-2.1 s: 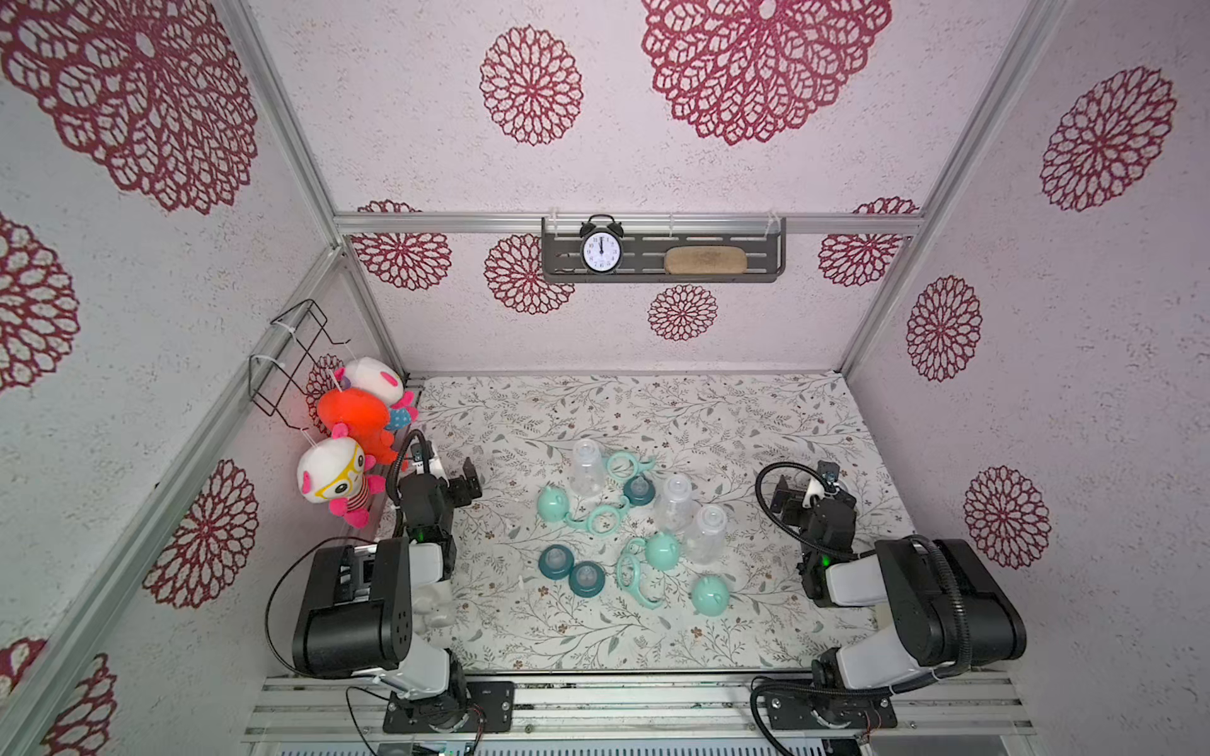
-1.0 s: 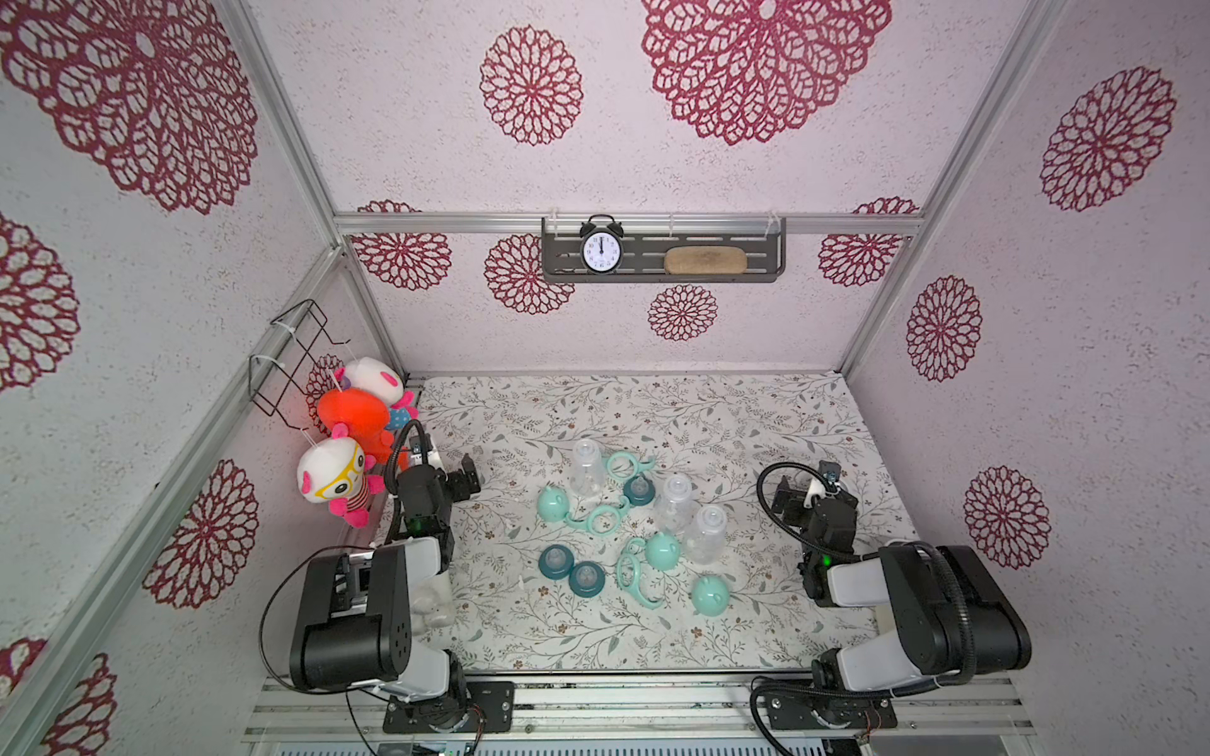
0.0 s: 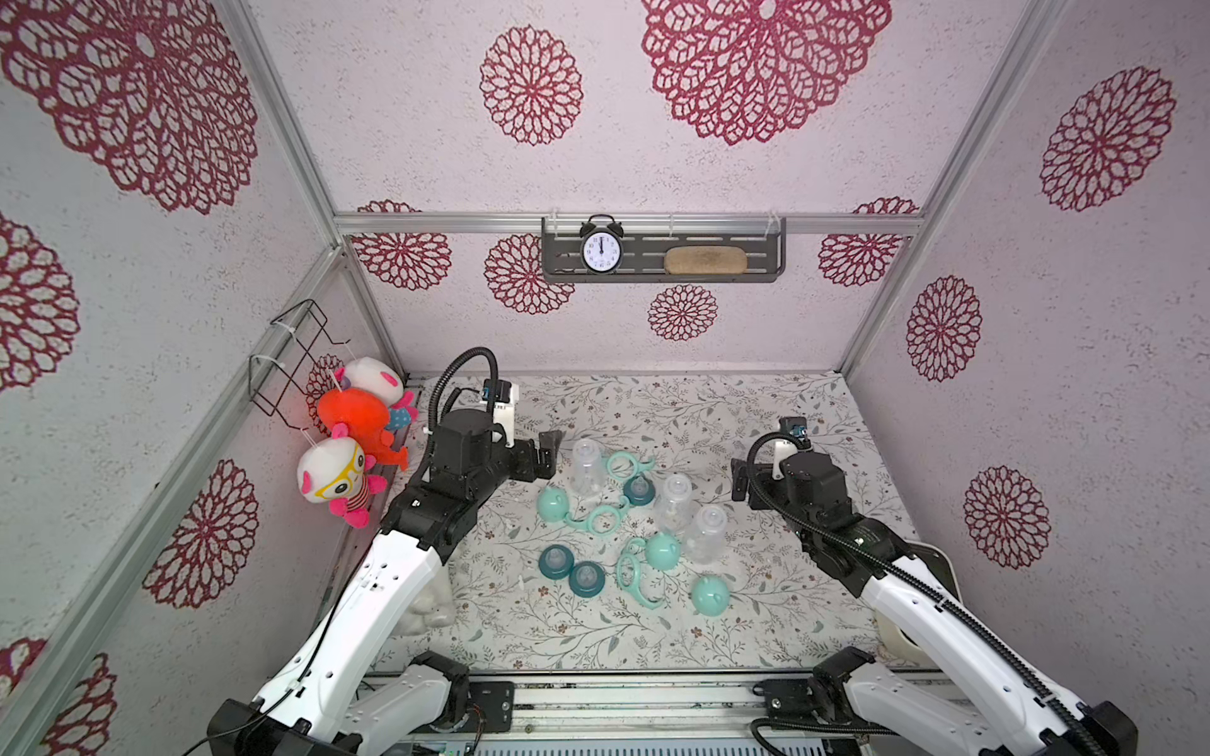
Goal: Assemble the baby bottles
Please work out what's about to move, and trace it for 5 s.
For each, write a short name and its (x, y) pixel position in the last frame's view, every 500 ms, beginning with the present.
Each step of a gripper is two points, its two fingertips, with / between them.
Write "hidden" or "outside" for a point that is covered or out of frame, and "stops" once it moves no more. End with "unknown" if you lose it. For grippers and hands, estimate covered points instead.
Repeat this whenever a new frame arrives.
clear baby bottle: (707, 533) (707, 533) (707, 533) (707, 533) (707, 533) (711, 535) (690, 507) (652, 494) (633, 491) (626, 490) (622, 491)
robot's left gripper: (507, 429)/(558, 434) (544, 479)/(589, 491) (543, 500)/(588, 516) (545, 499)/(589, 513) (546, 499)/(590, 513) (558, 499)/(600, 516) (593, 494)/(626, 524) (615, 491)/(640, 530) (619, 494)/(644, 537) (619, 490)/(644, 530) (618, 489)/(641, 524)
robot's right gripper: (732, 463)/(785, 462) (705, 502)/(751, 493) (696, 530)/(738, 518) (692, 530)/(729, 520) (693, 530)/(723, 522) (701, 531)/(729, 523) (691, 493)/(720, 484) (642, 489)/(667, 476) (627, 490)/(650, 476) (621, 489)/(643, 475) (617, 487)/(645, 469)

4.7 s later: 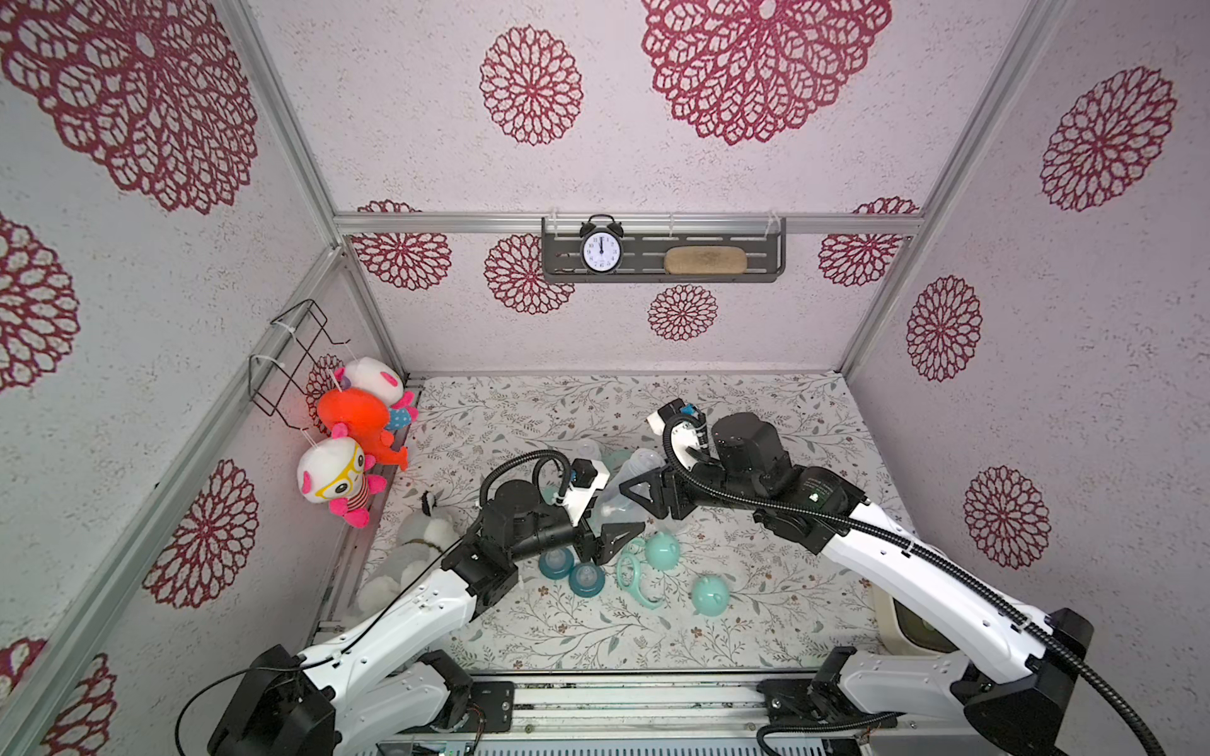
clear baby bottle: (626, 490) (620, 491) (597, 488) (589, 489) (580, 491) (573, 491) (573, 495) (573, 497) (578, 490) (584, 485) (589, 481)
mint handle ring: (635, 573) (635, 573) (635, 573) (635, 573) (635, 573) (635, 573) (637, 573) (641, 561) (646, 510) (639, 474) (623, 448)
robot's left gripper: (620, 492)/(643, 527) (612, 492)/(637, 525) (588, 484)/(616, 514) (575, 479)/(605, 509) (568, 484)/(599, 514) (566, 487)/(596, 517) (565, 491)/(596, 520) (563, 494)/(594, 523) (568, 485)/(599, 513) (582, 478)/(610, 508) (590, 466)/(616, 499)
robot's right gripper: (621, 489)/(642, 475) (619, 484)/(650, 462) (654, 522)/(685, 499) (643, 596)/(666, 572) (636, 610)/(654, 590) (637, 611)/(649, 598) (638, 603)/(642, 599) (635, 589)/(638, 586) (632, 533)/(635, 529) (625, 495)/(628, 492) (597, 473)/(598, 470)

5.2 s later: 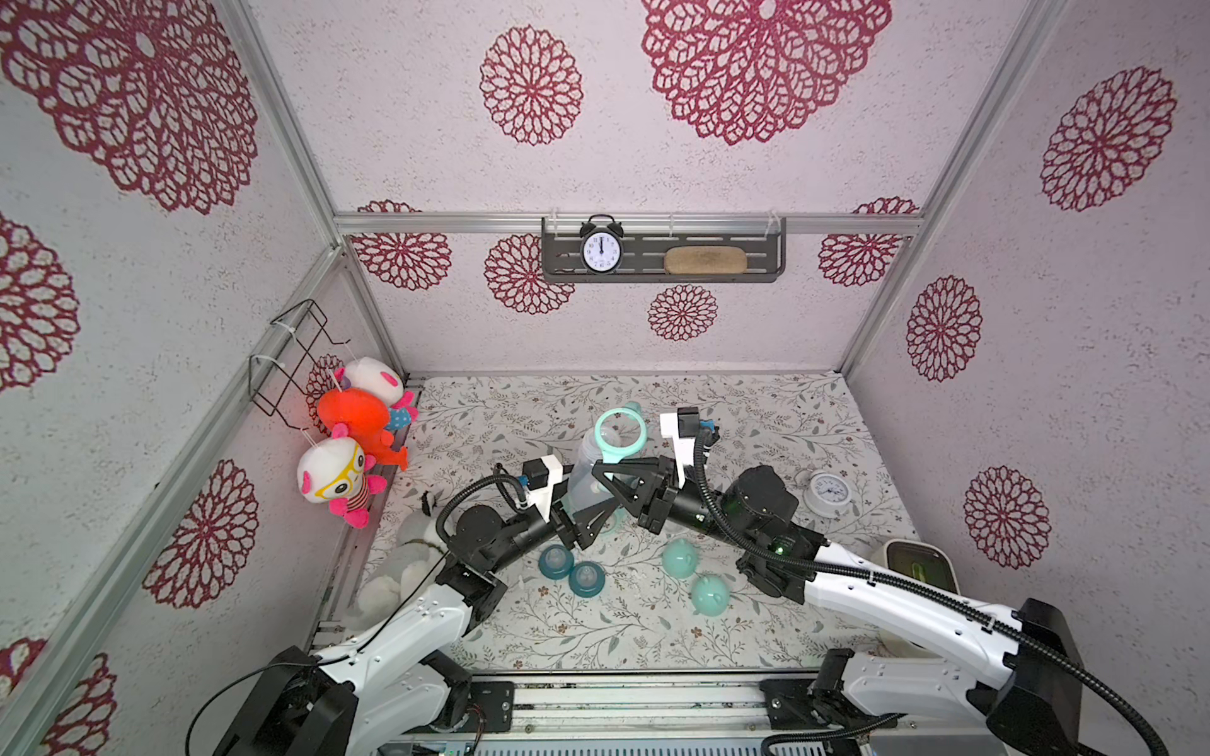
clear baby bottle: (590, 480) (592, 480) (592, 482) (590, 480) (582, 477) (567, 479) (556, 487) (552, 494) (553, 497) (556, 497) (566, 494)
mint handle ring: (620, 440) (605, 446) (599, 456) (597, 457) (587, 457) (570, 460) (557, 469) (552, 477) (553, 480) (556, 479) (566, 475)
dark teal nipple collar: (586, 578) (586, 578) (586, 578) (586, 578) (586, 578) (586, 578) (586, 578) (586, 578) (587, 579) (591, 580) (611, 562)
robot's left gripper: (590, 465)/(616, 498) (591, 465)/(617, 497) (590, 463)/(617, 495) (587, 463)/(615, 493) (584, 462)/(612, 492) (564, 465)/(594, 492) (550, 478)/(581, 506) (546, 488)/(577, 515) (545, 491)/(576, 518) (546, 491)/(576, 517) (556, 489)/(585, 513)
robot's right gripper: (594, 467)/(595, 465) (583, 470)/(584, 469) (579, 479)/(579, 478) (579, 489)/(583, 482) (610, 502)/(625, 489) (632, 542)/(661, 524) (605, 586)/(636, 558) (574, 593)/(604, 560) (569, 593)/(593, 564) (570, 591)/(593, 565) (601, 575)/(626, 554)

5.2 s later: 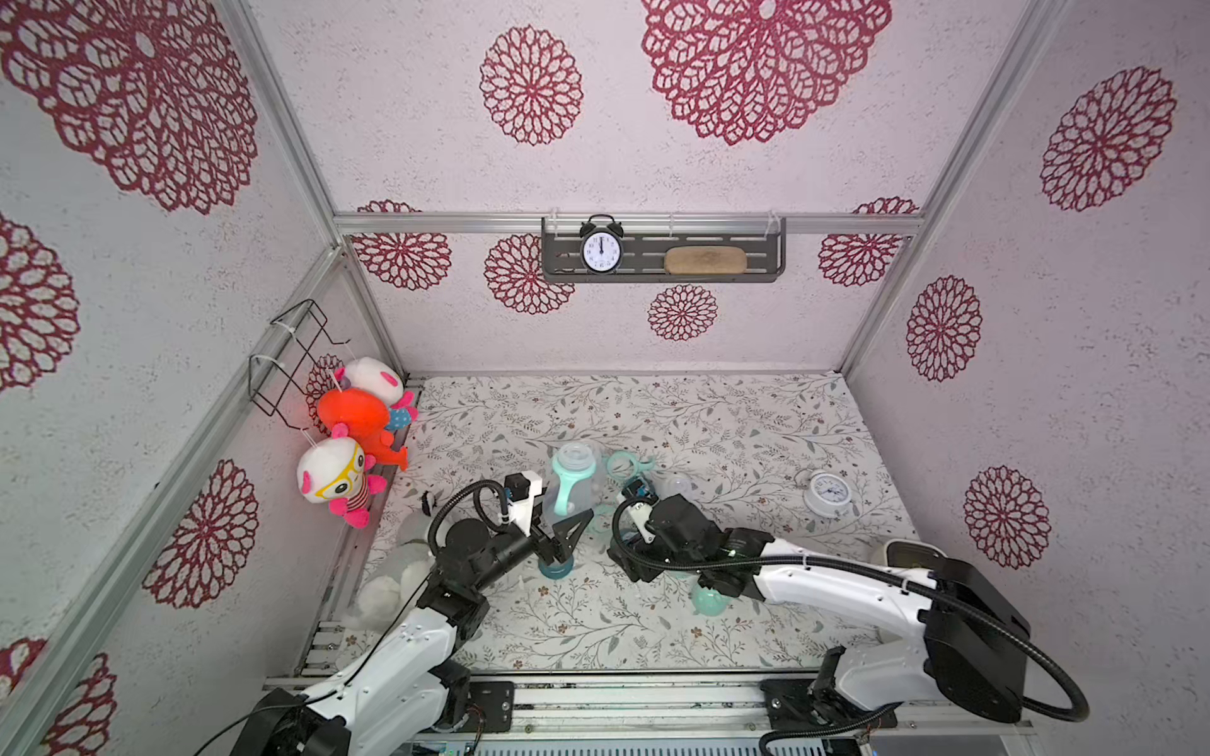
clear baby bottle: (571, 491) (582, 495) (599, 510) (607, 512) (608, 515) (609, 518) (610, 519) (611, 521) (611, 525) stops
mint handle ring: (571, 472) (584, 478) (605, 495) (614, 501) (617, 505) (620, 508) (621, 510) (623, 512) (624, 516) stops
dark teal nipple collar: (624, 550) (652, 503) (647, 480) (630, 484) (630, 488) (630, 491) (631, 491) (632, 493) (634, 497) stops
robot's left gripper: (562, 489)/(590, 513) (576, 495)/(602, 521) (591, 511)/(616, 539) (599, 515)/(624, 545) stops
robot's right gripper: (611, 552)/(638, 533) (641, 502)/(669, 488) (633, 478)/(659, 463) (619, 487)/(643, 473) (616, 494)/(639, 479) (616, 496)/(638, 480) (618, 499)/(639, 484) (615, 499)/(635, 485) (615, 503)/(638, 495) (615, 500)/(643, 502) (619, 500)/(648, 511)

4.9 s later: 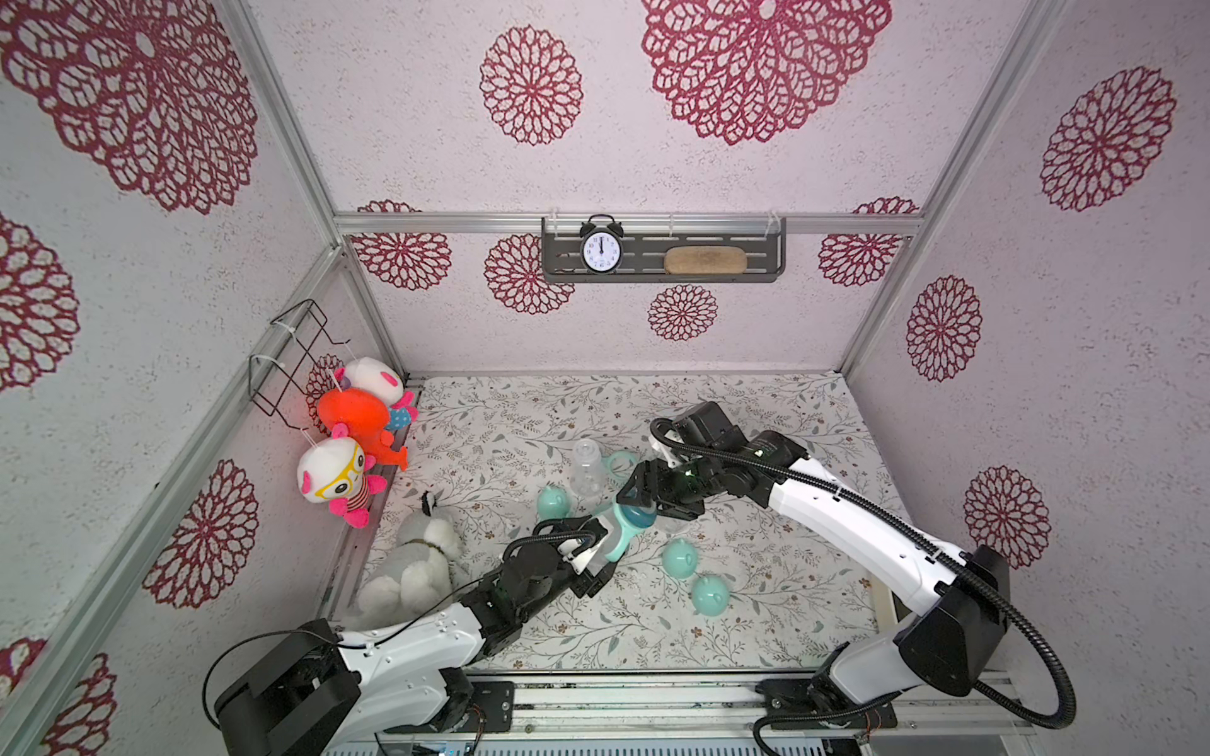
robot's left gripper: (590, 518)/(620, 552) (591, 514)/(621, 548) (591, 509)/(623, 542) (592, 505)/(624, 537) (599, 509)/(629, 543) (609, 517)/(633, 553) (616, 521)/(638, 558) (616, 520)/(638, 557) (616, 521)/(638, 557) (608, 518)/(633, 552) (599, 516)/(630, 550)
robot's right gripper: (619, 501)/(648, 511) (619, 496)/(649, 509) (615, 503)/(651, 515) (617, 506)/(658, 512) (630, 513)/(665, 499) (645, 513)/(673, 483) (637, 514)/(663, 485) (635, 512)/(657, 487) (634, 511)/(654, 489) (629, 508)/(652, 491) (627, 501)/(658, 503)

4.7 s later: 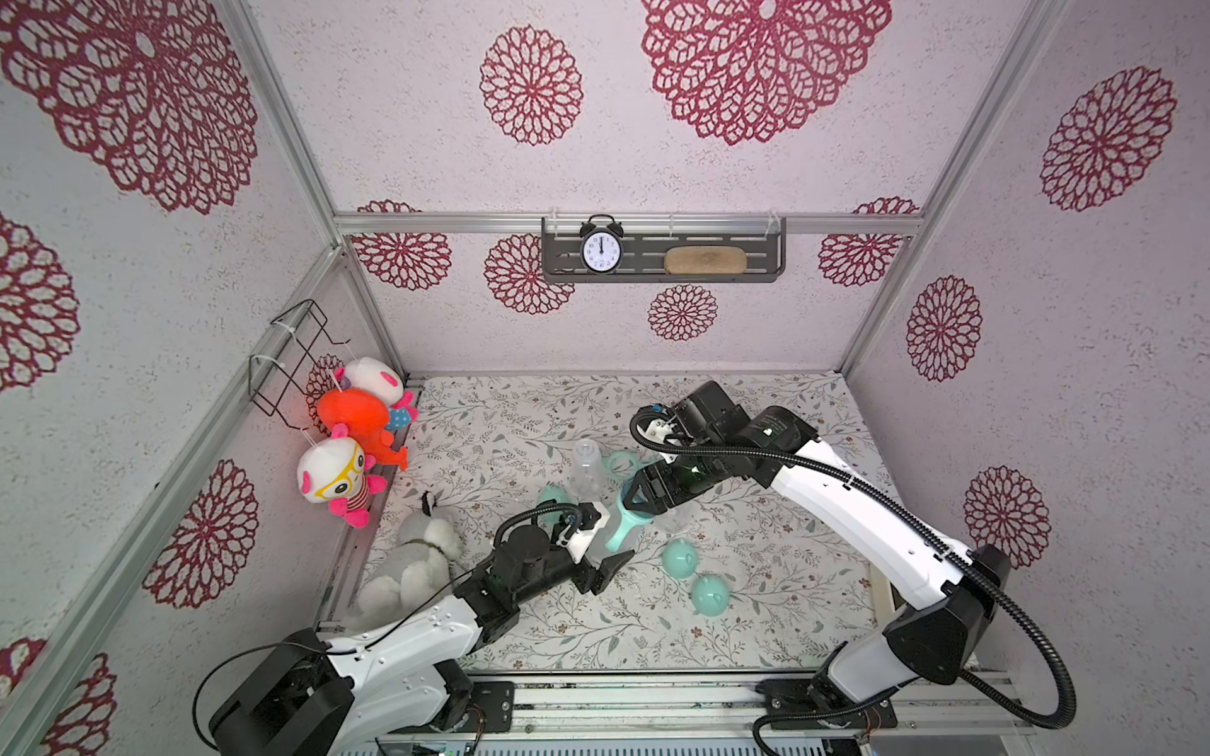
robot's right gripper: (626, 506)/(652, 494) (628, 500)/(661, 507) (625, 497)/(665, 505) (642, 505)/(675, 485) (632, 519)/(658, 490) (630, 518)/(654, 492) (633, 514)/(652, 493) (634, 515)/(660, 502) (636, 506)/(668, 516) (634, 496)/(675, 507) (642, 503)/(675, 486)

